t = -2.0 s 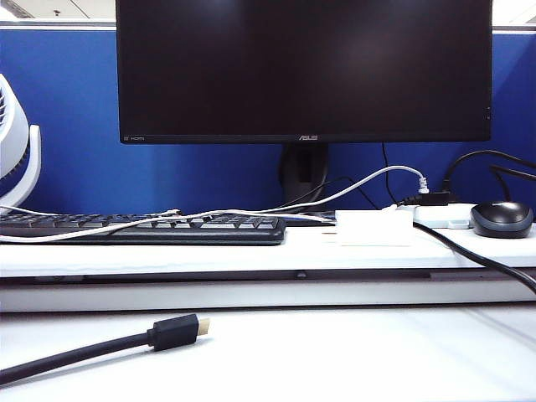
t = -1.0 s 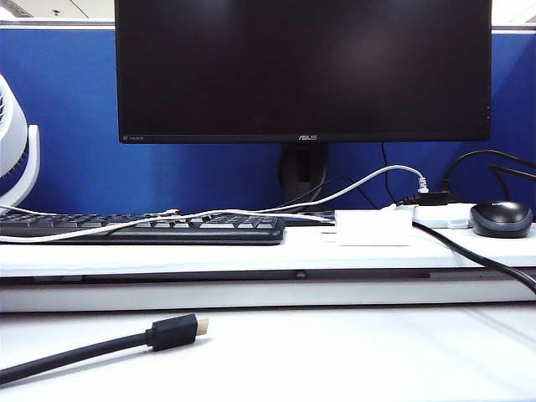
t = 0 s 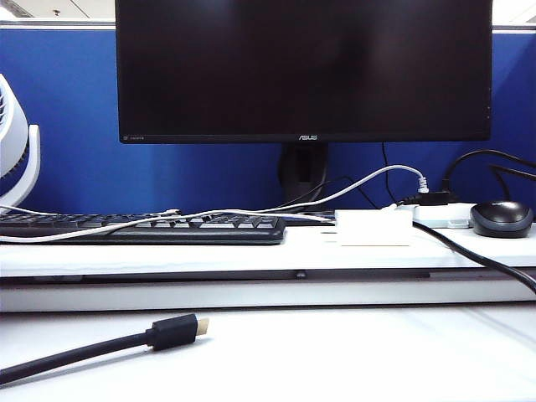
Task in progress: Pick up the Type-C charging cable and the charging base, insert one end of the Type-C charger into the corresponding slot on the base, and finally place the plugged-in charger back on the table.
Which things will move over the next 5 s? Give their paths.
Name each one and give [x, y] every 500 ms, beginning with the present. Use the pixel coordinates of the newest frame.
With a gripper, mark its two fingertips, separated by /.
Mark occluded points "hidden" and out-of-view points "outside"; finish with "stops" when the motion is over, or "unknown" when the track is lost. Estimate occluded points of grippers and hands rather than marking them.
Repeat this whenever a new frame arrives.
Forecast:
white charging base: [374, 228] [374, 228] [373, 228] [372, 228] [375, 226] [371, 222] [368, 230] [369, 230] [371, 230] [373, 203] [363, 106]
robot's right gripper: outside [354, 132]/[361, 135] [357, 173]/[388, 183] [372, 233]/[385, 233] [367, 227]/[393, 233] [353, 219]/[394, 234] [337, 214]/[405, 236] [331, 191]/[395, 202] [343, 247]/[408, 247] [358, 247]/[395, 247] [343, 118]/[381, 125]

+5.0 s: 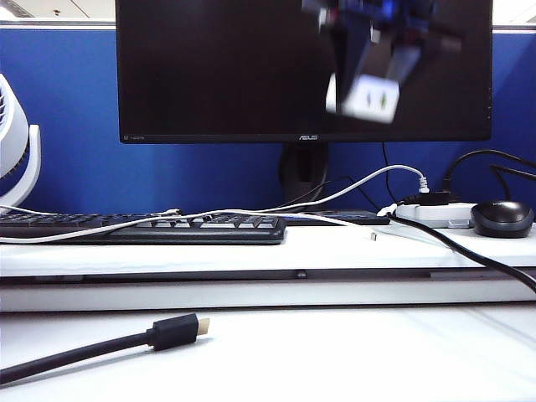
robot's left gripper: outside [186, 28]/[188, 27] [313, 126]/[315, 127] [380, 180]/[381, 182] [372, 175]/[371, 209] [381, 205]/[378, 240] [383, 172]/[384, 174] [365, 196]/[362, 220] [376, 210]/[369, 238] [370, 232]/[368, 237] [382, 166]/[383, 169]
robot's right gripper: [343, 103]/[380, 111] [329, 16]/[364, 29] outside outside outside outside outside outside outside outside outside

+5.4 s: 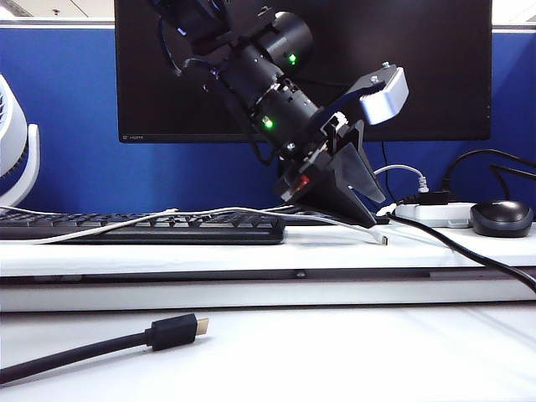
robot's left gripper: [389, 198]/[378, 228] [389, 226]/[381, 246] [388, 237]/[388, 239] [376, 229]/[376, 230] [368, 184]/[367, 195] [369, 156]/[373, 157] [387, 165]/[410, 144] [357, 195]/[383, 182] [362, 229]/[397, 215] [345, 239]/[412, 215] [360, 267]/[429, 244]

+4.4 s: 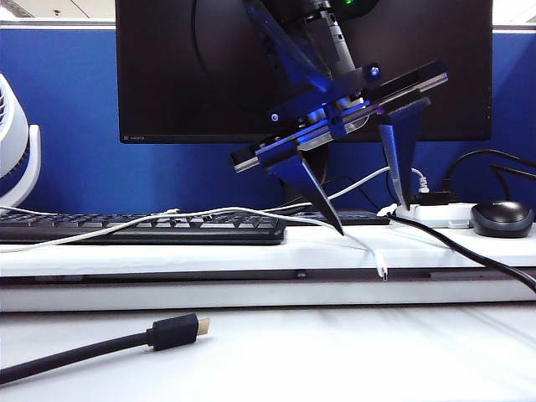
white Type-C cable: [159, 216] [159, 216] [159, 216] [160, 216] [164, 216] [181, 213] [187, 201] [165, 178] [144, 132] [116, 111] [147, 150]
robot's left gripper: [343, 236]/[410, 211] [358, 268]/[427, 247] [366, 278]/[431, 257] [378, 275]/[415, 263] [393, 270]/[400, 268] [403, 197]/[411, 194] outside outside outside outside outside

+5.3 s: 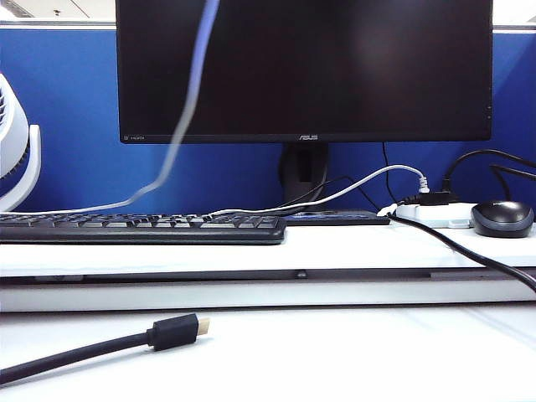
white charging base: hidden hidden hidden hidden hidden hidden hidden hidden [335, 103] [286, 143] [316, 157]
robot's right gripper: outside outside outside outside outside outside outside outside [334, 157]/[370, 165] [267, 139]/[294, 166] [303, 118]/[318, 151]

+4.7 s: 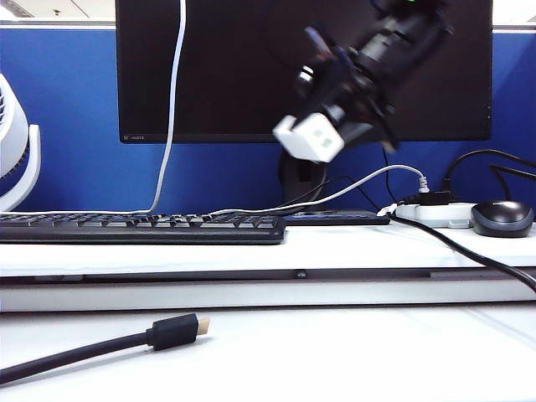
white charging base: [308, 137] [322, 175] [315, 217] [313, 226] [313, 226] [326, 225] [297, 171] [300, 197] [328, 219] stops
white Type-C cable: [162, 174] [162, 174] [162, 174] [162, 174] [162, 174] [158, 173] [146, 170] stops
robot's right gripper: [293, 131]/[315, 161] [311, 168]/[327, 203] [317, 193]/[349, 240] [314, 162]/[360, 212] [268, 212]/[325, 207] [320, 245]/[374, 228] [289, 164]/[321, 186] [287, 165]/[312, 196] [307, 208]/[355, 248] [319, 186]/[385, 226] [295, 187]/[366, 202]

